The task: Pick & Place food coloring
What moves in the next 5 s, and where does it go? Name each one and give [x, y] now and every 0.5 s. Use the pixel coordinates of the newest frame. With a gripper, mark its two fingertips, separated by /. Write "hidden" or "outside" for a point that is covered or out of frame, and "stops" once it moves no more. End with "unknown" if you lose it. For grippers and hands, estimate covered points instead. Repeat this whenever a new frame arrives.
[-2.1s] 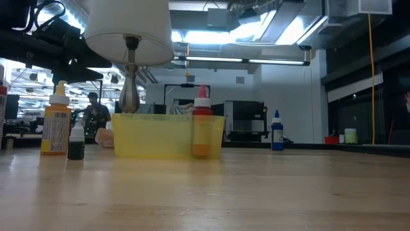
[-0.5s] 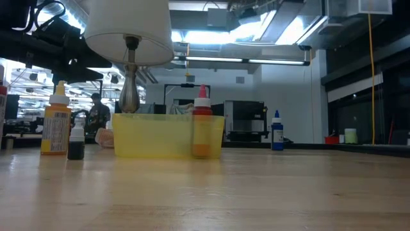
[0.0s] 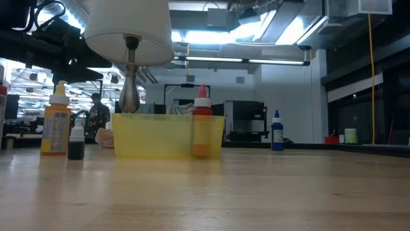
purple food coloring bottle: hidden [334, 10] [221, 19] [208, 58] [195, 96] [187, 121] stops
red food coloring bottle: [202, 124] [202, 124] [202, 124] [205, 124] [207, 124] [211, 124] stops
robot's right gripper: outside outside/[327, 2] [224, 4]/[224, 12] [176, 40]/[178, 44] [179, 85]/[180, 87] [187, 103]/[188, 105] [188, 101]/[187, 104] [183, 57]/[189, 64] [208, 56]/[219, 63] [241, 82]/[253, 82] [257, 106]/[271, 106]

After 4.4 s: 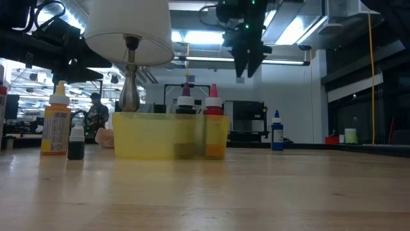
blue food coloring bottle: [277, 132] [277, 132] [277, 132] [277, 132] [275, 119] [273, 103] [264, 82] [240, 63] [201, 53] [168, 61] [160, 92]
robot's right gripper: [240, 77]/[251, 77] [254, 102]/[267, 101] [268, 120]/[282, 119] [270, 125]/[284, 124] [274, 125]/[280, 124] [270, 103]/[275, 103] [264, 67]/[267, 69] [235, 42]/[237, 46] [204, 36]/[207, 41] [161, 38]/[167, 43] [157, 74]/[163, 77]

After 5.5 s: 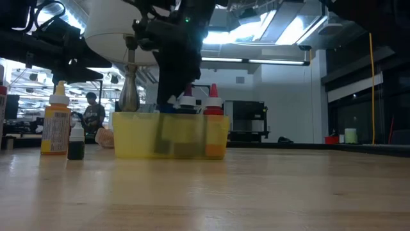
robot's right gripper: [160, 103]/[165, 105] [161, 103]/[168, 107] [166, 64]/[174, 71] [180, 1]/[186, 18] [242, 9]/[242, 22] [280, 50]/[283, 56] [300, 68]/[305, 73] [309, 77]/[316, 80] [315, 78]/[323, 81] [317, 72]/[325, 75] [317, 72]/[325, 75]

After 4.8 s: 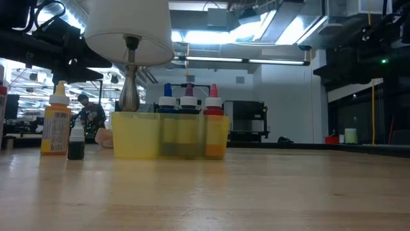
robot's left gripper: [103, 76]/[111, 66] [103, 76]/[111, 66] [103, 76]/[111, 66] [107, 69]/[112, 56] [114, 45]/[116, 29] [146, 28]/[146, 8] [155, 12]/outside [110, 43]/[103, 24] [102, 82]/[93, 79] [92, 111]/[78, 117] [82, 137]/[67, 144]

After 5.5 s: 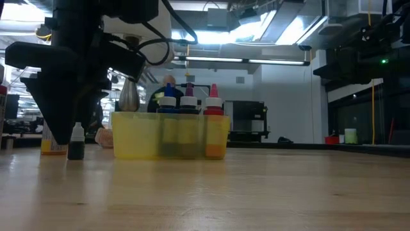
small dark green dropper bottle: [76, 142] [75, 142] [74, 142] [74, 142] [74, 142] [74, 142] [74, 142] [73, 142] [78, 113] [104, 68] [144, 70]
robot's left gripper: [83, 138]/[68, 145] [82, 139]/[72, 144] [78, 136]/[73, 138] [79, 103]/[78, 103] [84, 108]/[83, 106] [89, 130]/[88, 132] [83, 142]/[75, 149] [77, 144]/[73, 147] [80, 119]/[77, 119] [100, 65]/[100, 62] [150, 76]/[150, 74]

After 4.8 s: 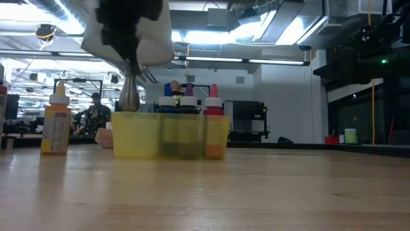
small dark green dropper bottle: [131, 60] [163, 85] hidden hidden hidden hidden hidden hidden hidden hidden hidden
robot's left gripper: [134, 65]/[135, 63] [169, 94]/[169, 93] [163, 107]/[161, 107] [163, 126]/[159, 126] [167, 131]/[163, 132] [169, 131]/[161, 132] [165, 125]/[155, 128] [167, 96]/[158, 99] [121, 59]/[123, 50] [74, 19]/outside [78, 17]/outside

